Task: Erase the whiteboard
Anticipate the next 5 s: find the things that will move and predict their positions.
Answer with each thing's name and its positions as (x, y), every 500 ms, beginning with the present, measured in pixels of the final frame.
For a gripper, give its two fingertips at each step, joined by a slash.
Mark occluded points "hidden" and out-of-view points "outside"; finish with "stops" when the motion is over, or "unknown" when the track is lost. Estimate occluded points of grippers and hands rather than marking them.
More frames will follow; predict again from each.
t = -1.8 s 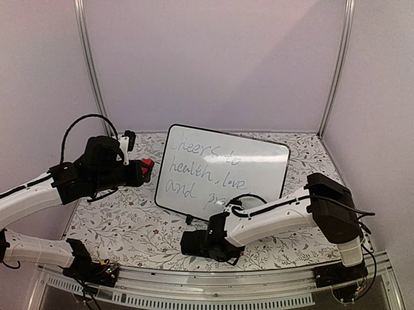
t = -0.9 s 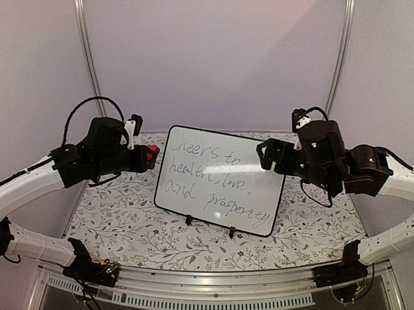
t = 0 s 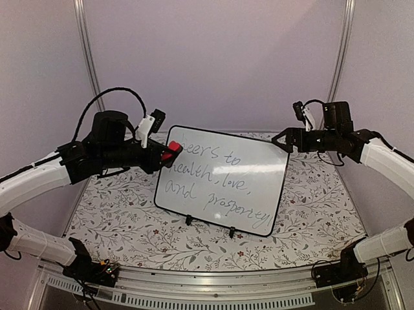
black-framed whiteboard: (221, 178) (221, 178) (221, 178) (222, 179) (228, 183) stops
red and black eraser: (171, 152) (171, 151) (168, 150) (166, 148) (164, 145) (169, 133) (185, 139) (184, 139) (185, 134) (185, 138) (185, 144)
robot's left gripper: (171, 152)/(176, 154) (171, 149)/(175, 151) (169, 147)/(173, 150) (168, 146)/(171, 148) (165, 143)/(169, 145) (169, 130)/(174, 131) (184, 140)/(189, 141) (183, 139)/(188, 140) (183, 132)/(189, 134) (183, 135)/(189, 137) (183, 140)/(188, 142)
robot's right gripper: (274, 140)/(290, 140) (269, 146)/(279, 144) (267, 147)/(270, 146) (270, 157)/(270, 157) (278, 164)/(278, 164) (280, 171)/(280, 171) (281, 175)/(282, 175) (281, 176)/(281, 176) (278, 172)/(278, 172) stops

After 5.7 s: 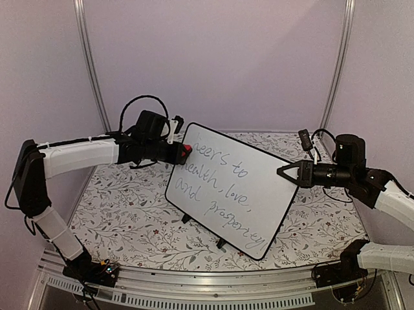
black-framed whiteboard: (231, 185) (231, 186) (231, 185) (231, 186) (232, 187) (232, 189) (233, 192) (233, 192) (232, 192) (230, 192) (228, 193)
red and black eraser: (184, 153) (184, 153) (187, 138) (186, 142) (182, 157) (177, 151) (176, 139) (178, 143) (180, 147) (183, 140) (185, 134)
robot's left gripper: (182, 153)/(187, 155) (180, 158)/(185, 159) (187, 139)/(192, 140) (184, 140)/(189, 141) (179, 160)/(184, 160) (175, 152)/(180, 152) (172, 143)/(177, 144) (178, 139)/(183, 141) (178, 151)/(183, 154) (178, 149)/(183, 151) (183, 125)/(188, 127)
robot's right gripper: (278, 172)/(278, 172) (278, 172)/(279, 172) (279, 172)/(279, 172) (278, 172)/(279, 172) (279, 172)/(279, 172) (279, 176)/(281, 175) (280, 170)/(288, 167) (260, 138)/(270, 137) (252, 150)/(258, 151) (252, 157)/(254, 157) (243, 157)/(243, 157)

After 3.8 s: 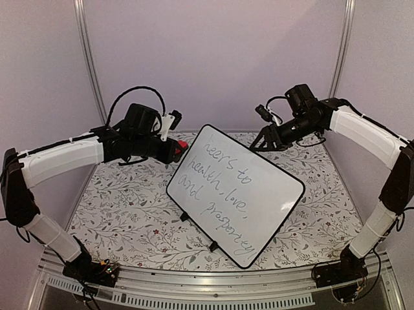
red and black eraser: (179, 149) (182, 143) (184, 136) (187, 131) (188, 134) (191, 136) (195, 140) (194, 150) (191, 159) (194, 155) (202, 146)
robot's left gripper: (178, 149)/(183, 152) (178, 149)/(183, 151) (179, 141)/(184, 143) (185, 135)/(190, 137) (187, 140)/(193, 142) (189, 135)/(193, 137) (194, 138)/(198, 141) (194, 148)/(198, 151) (188, 163)/(193, 165) (194, 148)/(198, 151) (202, 141)/(206, 144)
robot's right gripper: (252, 149)/(260, 149) (251, 156)/(255, 156) (247, 157)/(248, 157) (242, 157)/(243, 157) (243, 157)/(243, 157) (244, 158)/(244, 158) (245, 159)/(246, 159) (247, 161)/(247, 161) (249, 162)/(249, 162) (250, 163)/(250, 163) (255, 162)/(255, 162)

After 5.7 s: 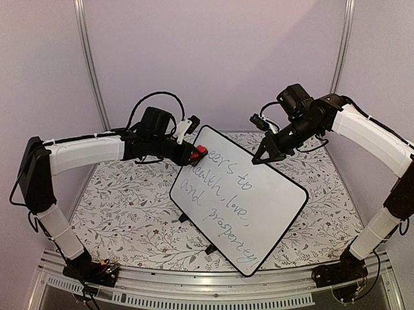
red and black eraser: (198, 155) (198, 157) (198, 158) (200, 153) (199, 158) (199, 160) (201, 159) (206, 152) (208, 151) (205, 158) (202, 164)
robot's left gripper: (197, 154)/(201, 157) (195, 161)/(199, 163) (198, 157)/(202, 159) (202, 146)/(206, 148) (199, 158)/(203, 160) (196, 163)/(200, 165) (202, 157)/(206, 159) (206, 150)/(211, 152) (208, 151)/(212, 153) (205, 158)/(209, 161) (202, 165)/(206, 167)

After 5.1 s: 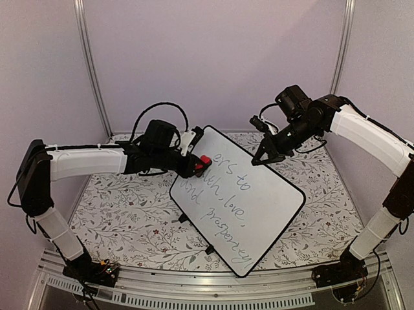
red and black eraser: (202, 165) (204, 163) (209, 158) (212, 154) (209, 160) (205, 168) (206, 168) (209, 164) stops
robot's left gripper: (202, 165)/(206, 168) (204, 163)/(208, 165) (208, 158)/(212, 160) (212, 153)/(216, 156) (209, 161)/(213, 163) (205, 168)/(208, 170) (205, 167)/(209, 170) (209, 164)/(213, 167) (212, 159)/(216, 162) (215, 154)/(218, 157) (208, 166)/(212, 169)

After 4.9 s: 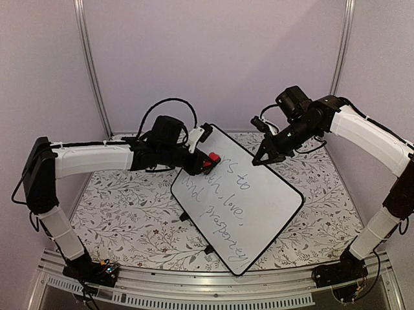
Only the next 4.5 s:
red and black eraser: (211, 162) (206, 170) (210, 164) (216, 157) (215, 161) (211, 170) (209, 173) (213, 168) (217, 162) (220, 157)
robot's left gripper: (210, 162)/(214, 165) (205, 170)/(209, 173) (209, 164)/(213, 167) (215, 157)/(219, 160) (216, 156)/(220, 159) (210, 171)/(214, 174) (208, 174)/(212, 177) (213, 167)/(217, 170) (217, 162)/(221, 165) (220, 157)/(224, 160)

